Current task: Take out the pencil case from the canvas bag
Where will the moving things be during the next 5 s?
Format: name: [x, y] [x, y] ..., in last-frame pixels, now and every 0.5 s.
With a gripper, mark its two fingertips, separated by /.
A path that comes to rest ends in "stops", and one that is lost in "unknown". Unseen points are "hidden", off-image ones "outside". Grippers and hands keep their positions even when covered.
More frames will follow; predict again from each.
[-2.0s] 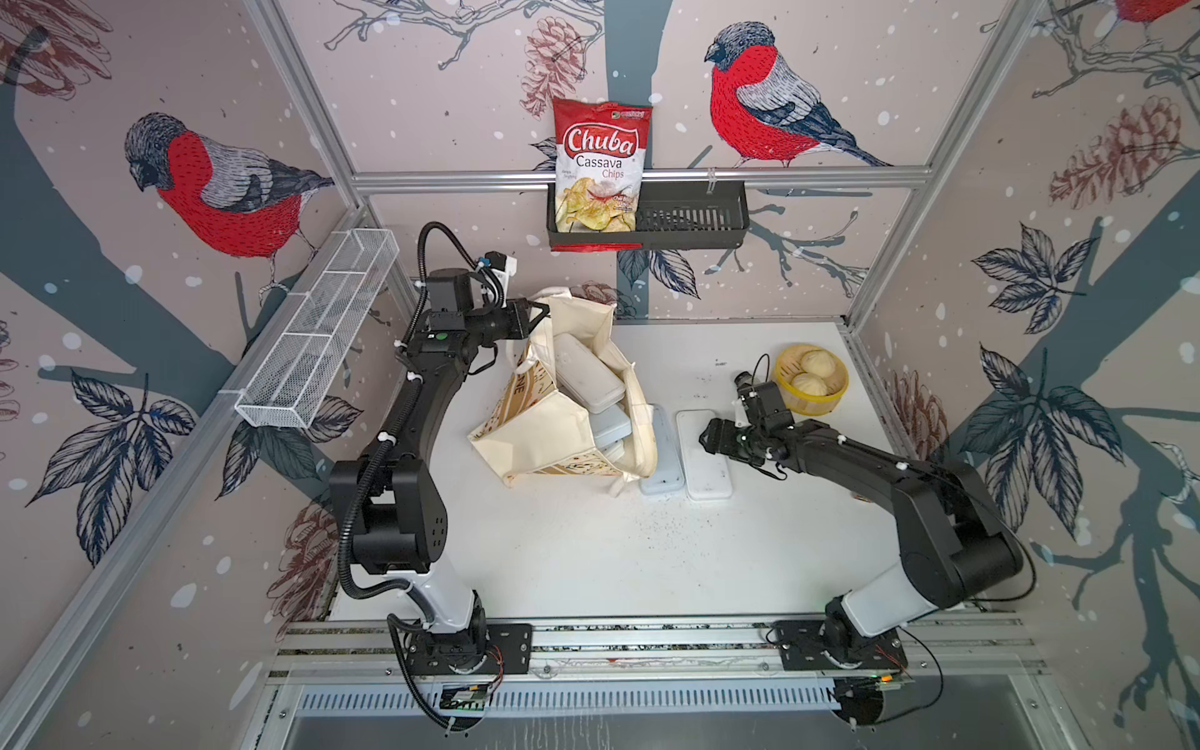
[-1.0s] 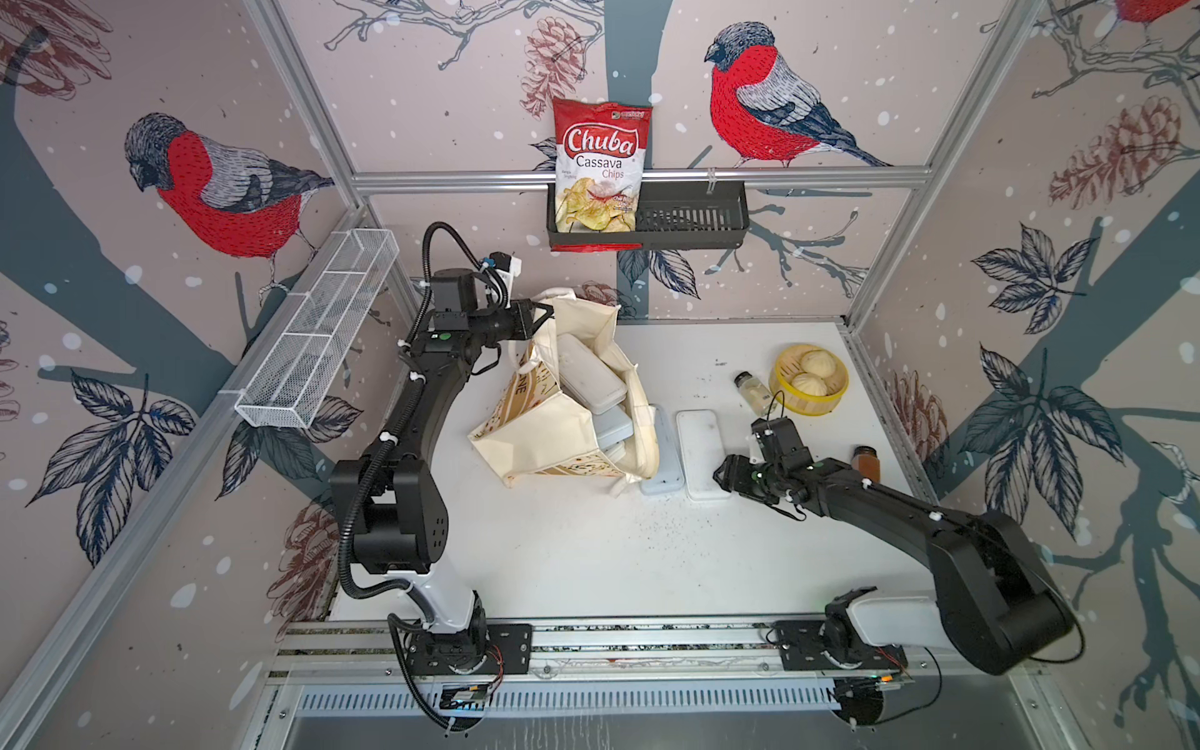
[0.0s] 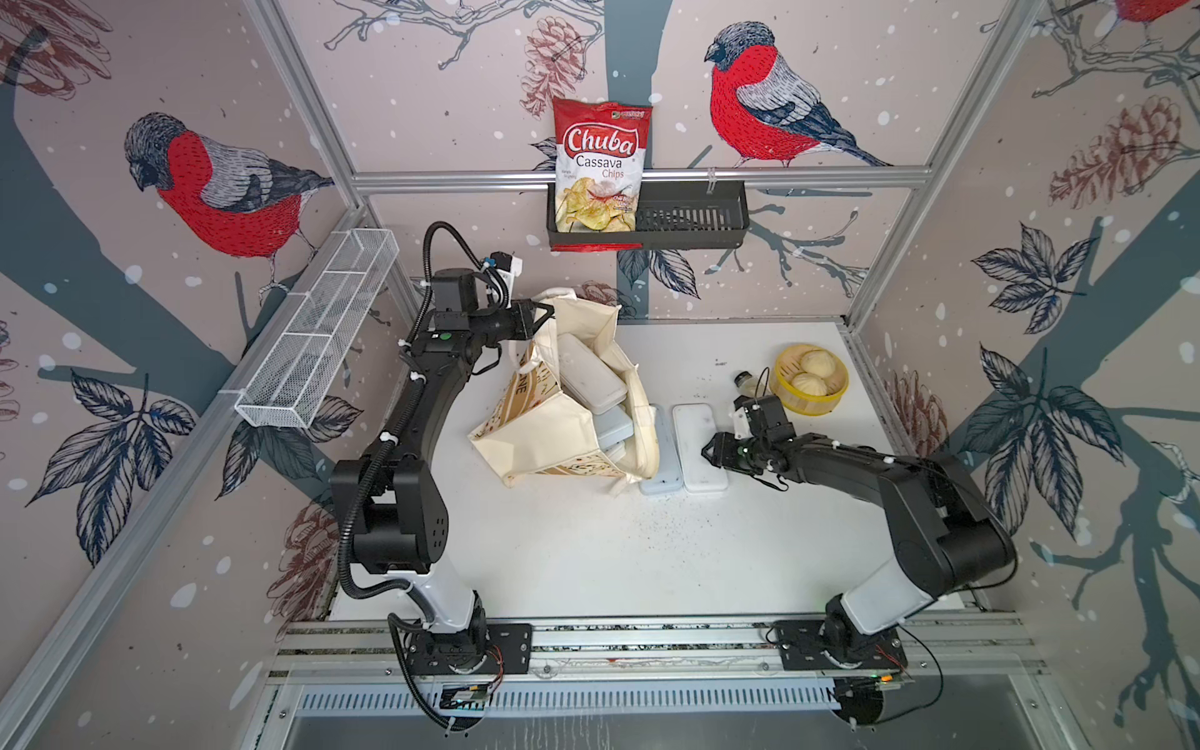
robot's right gripper: [703, 453]/[721, 458] [699, 449]/[719, 453] [699, 432]/[723, 436] [665, 398]/[689, 398] [574, 404]/[605, 396] [565, 394]/[608, 388] [571, 391]/[616, 387] [571, 393]/[616, 387] [580, 389]/[624, 385] [569, 403]/[613, 399] [567, 401]/[611, 396]

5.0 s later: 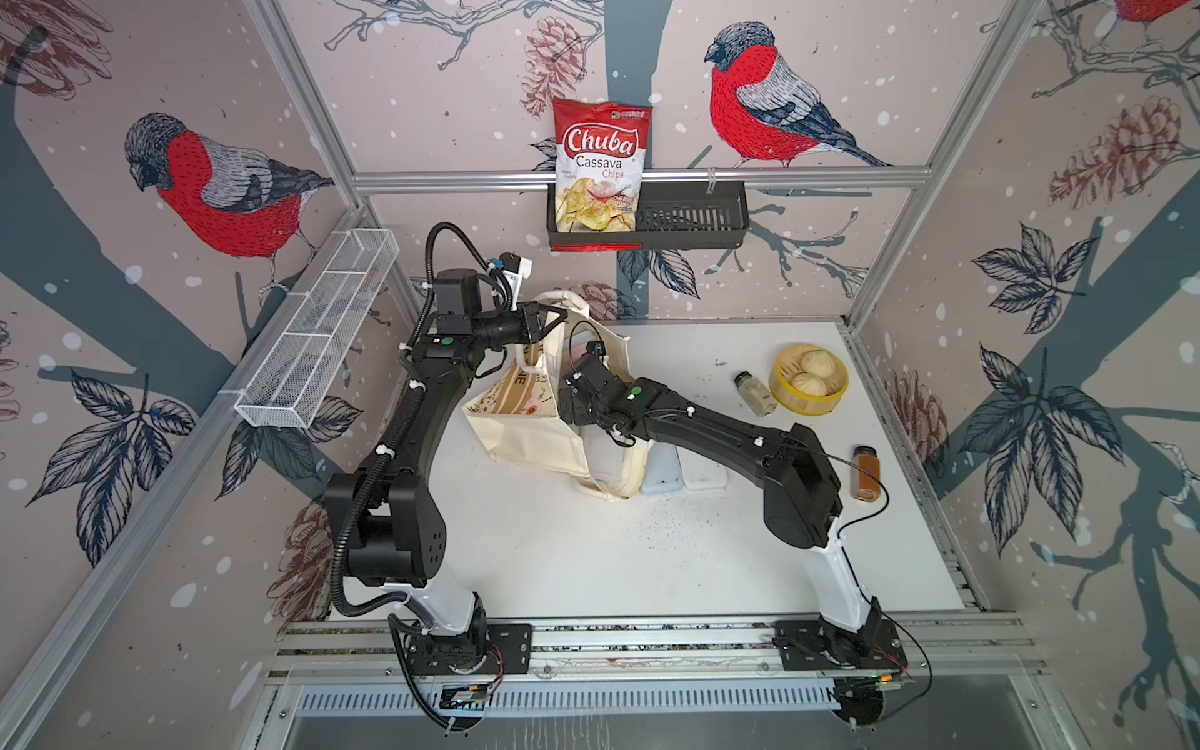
translucent grey pencil case: [587, 379] [587, 388] [589, 397] [589, 399] [589, 399] [588, 399] [590, 397] [603, 399] [632, 379] [701, 366] [762, 386]
robot's right gripper: [567, 401]/[611, 396] [579, 421]/[623, 420] [582, 433]/[625, 439] [574, 432]/[615, 440] [573, 432]/[613, 440] [569, 430]/[608, 437] [570, 426]/[612, 427] [581, 429]/[624, 426] [590, 414]/[633, 409] [688, 374]/[732, 377] [745, 403]/[787, 405]

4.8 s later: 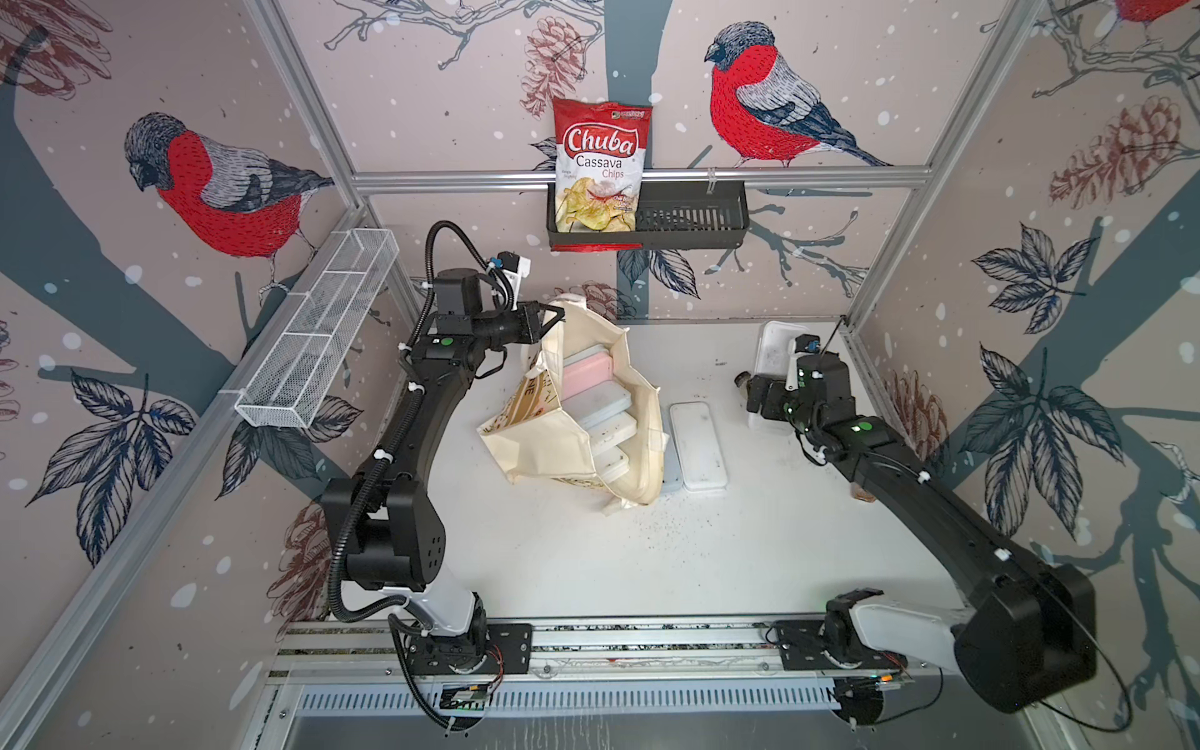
translucent grey pencil case: [774, 369] [744, 411] [742, 424] [744, 434] stops
robot's right gripper: [748, 385]/[792, 390] [729, 425]/[770, 421] [723, 436]/[762, 430] [723, 444]/[761, 439] [724, 443]/[766, 440] [723, 441]/[765, 439] [718, 437]/[758, 437] [727, 430]/[768, 432] [724, 431]/[763, 436] [718, 427]/[754, 431] [720, 404]/[758, 409]

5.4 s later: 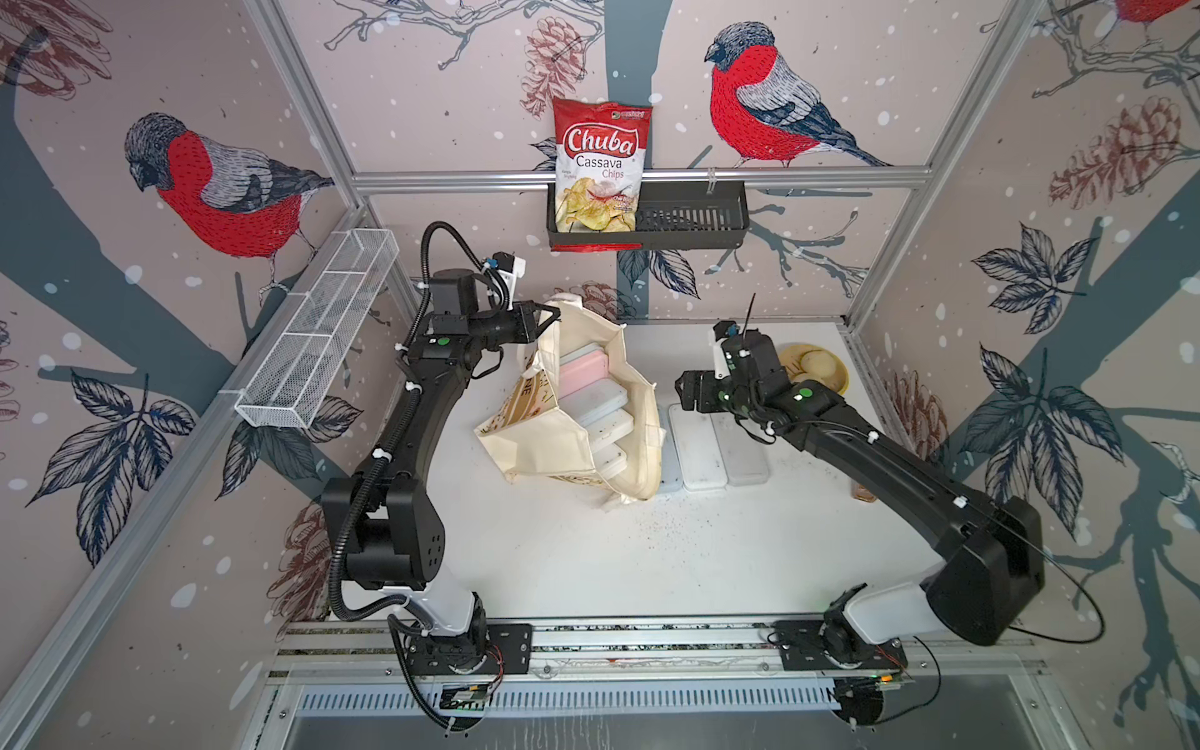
robot's right gripper: [674, 385]/[712, 383] [593, 397]/[623, 391] [577, 400]/[609, 407] [578, 402]/[608, 420] [569, 403]/[593, 426] [545, 392]/[574, 412] [556, 386]/[584, 406] [566, 393]/[590, 410] [541, 401]/[569, 411] [558, 384]/[584, 397] [556, 389]/[579, 411]

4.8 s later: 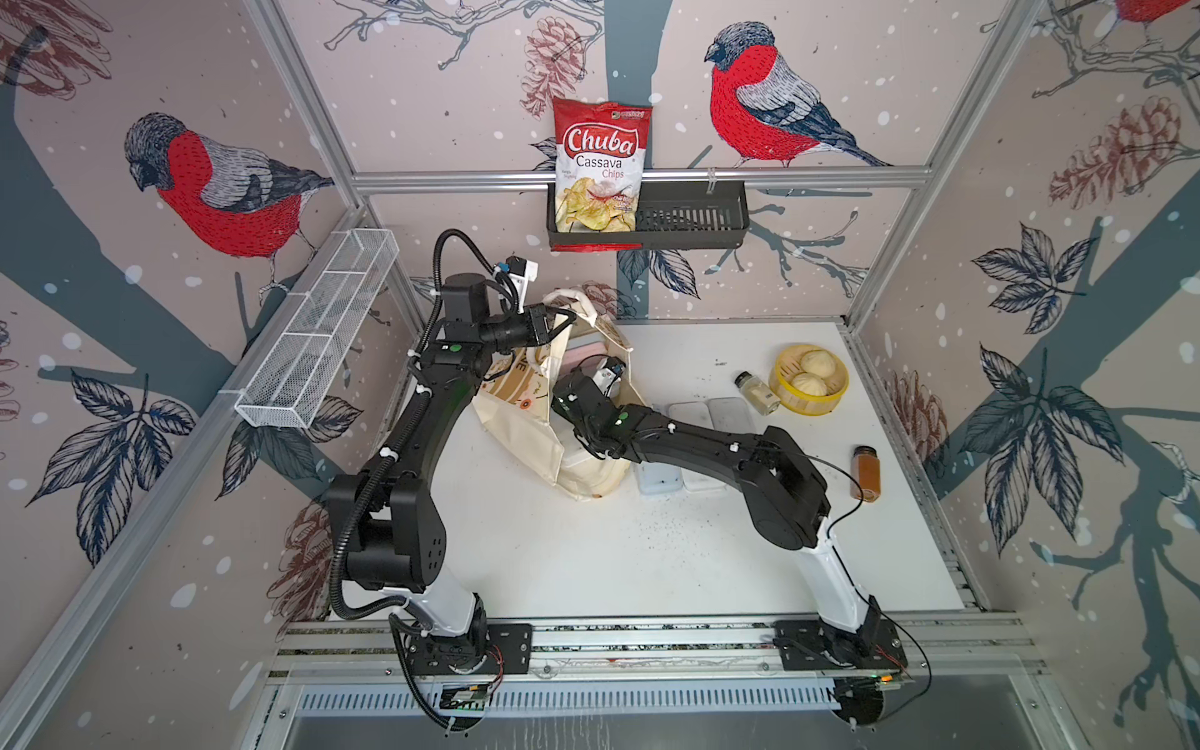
robot's right gripper: [554, 385]/[579, 404] [558, 387]/[578, 411] [560, 382]/[575, 409] [558, 382]/[569, 408] [562, 372]/[572, 396] [576, 376]/[589, 403] [572, 372]/[582, 400] [571, 365]/[578, 390] [567, 361]/[573, 386] [567, 353]/[571, 376] [569, 367]/[573, 390]

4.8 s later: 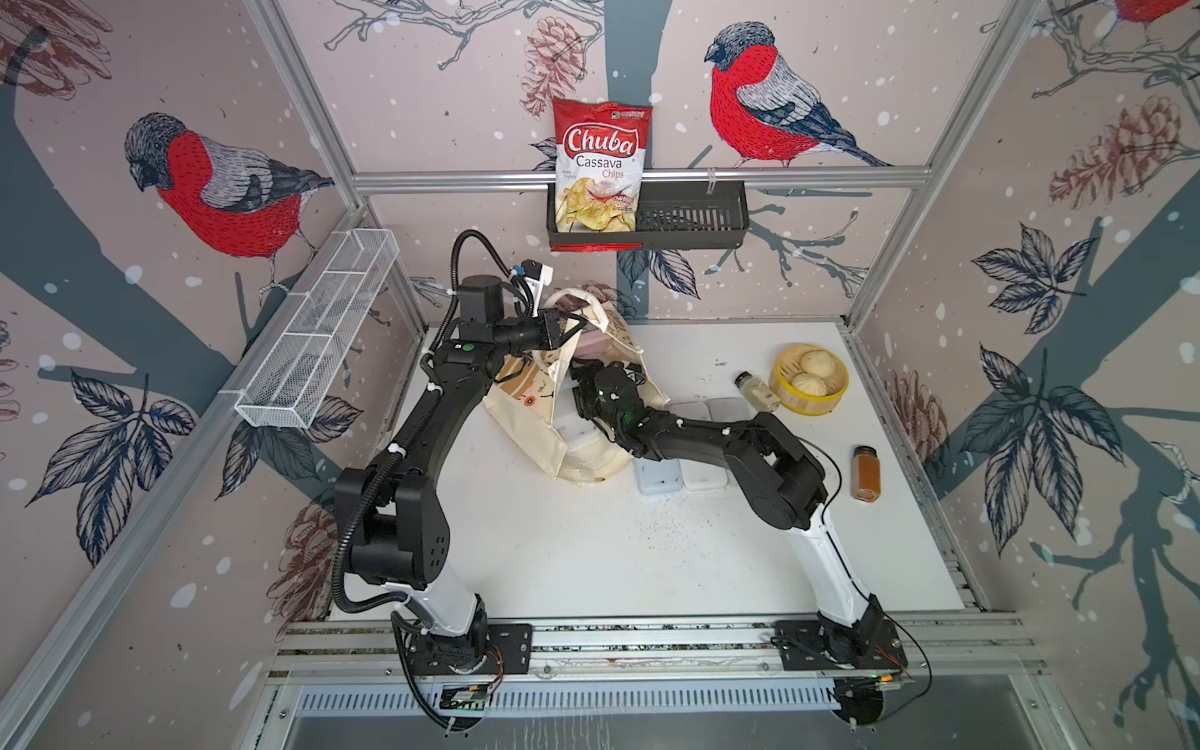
pale blue pencil case: [581, 396] [581, 397] [581, 397] [581, 397] [581, 397] [583, 397] [586, 392] [617, 384] [691, 383] [765, 382] [775, 409]
pink pencil case: [585, 347] [587, 352] [589, 357] [589, 364] [589, 363] [588, 366] [584, 371] [579, 375] stops
robot's left gripper: [586, 320]/[586, 320] [588, 321]/[588, 321] [586, 318]/[586, 318] [584, 318]/[584, 318] [584, 318]/[584, 318] [583, 316]/[583, 316] [570, 310]/[570, 310] [560, 307]/[561, 307] stops
robot's right gripper: [569, 361]/[573, 384] [569, 373]/[572, 390] [566, 381]/[569, 391] [576, 387]/[579, 397] [575, 381]/[579, 393] [575, 381]/[579, 391] [582, 384]/[590, 392] [590, 385]/[600, 389] [642, 370]/[653, 369] [760, 380]/[774, 382] [796, 419]/[810, 418]

